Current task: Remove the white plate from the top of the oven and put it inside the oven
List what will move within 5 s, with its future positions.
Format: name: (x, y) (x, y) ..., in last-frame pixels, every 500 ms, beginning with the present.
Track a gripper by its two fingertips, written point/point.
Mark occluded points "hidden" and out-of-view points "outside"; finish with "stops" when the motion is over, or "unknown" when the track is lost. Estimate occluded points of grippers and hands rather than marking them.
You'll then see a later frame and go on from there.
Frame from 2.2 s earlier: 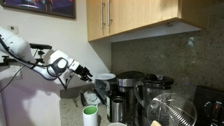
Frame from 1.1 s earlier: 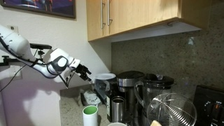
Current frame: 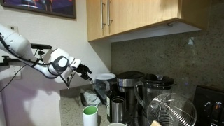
gripper: (92, 79)/(92, 73) (93, 81)/(93, 74) (93, 82)/(93, 76) (95, 81)/(95, 78) (95, 80)/(95, 79) (95, 80)/(95, 79) (93, 77)/(93, 77) (93, 78)/(93, 76) (90, 78)/(90, 74) (90, 79)/(90, 74) (91, 79)/(92, 72)

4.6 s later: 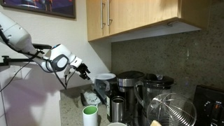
white plate: (105, 76) (105, 76) (105, 76) (105, 76) (105, 76) (105, 76) (100, 74) (94, 74) (93, 78) (96, 82) (99, 87)
gripper: (90, 79)/(90, 73) (91, 79)/(92, 72) (91, 82)/(94, 75) (94, 83)/(97, 76) (98, 82)/(99, 79) (100, 79)/(100, 79) (94, 74)/(94, 74) (86, 73)/(86, 72) (84, 80)/(85, 79) (88, 85)/(88, 84) (94, 88)/(94, 87)

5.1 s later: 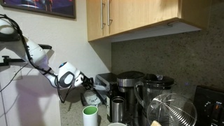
white plate: (100, 87) (103, 87) (105, 89) (105, 89) stops
gripper: (95, 89)/(95, 88) (100, 89)/(100, 88) (102, 90)/(102, 90) (102, 92)/(104, 88) (99, 92)/(102, 84) (97, 89)/(100, 81) (93, 88)/(97, 80) (90, 91)/(94, 83) (87, 89)/(91, 83) (85, 85)/(88, 80) (84, 84)/(88, 79)

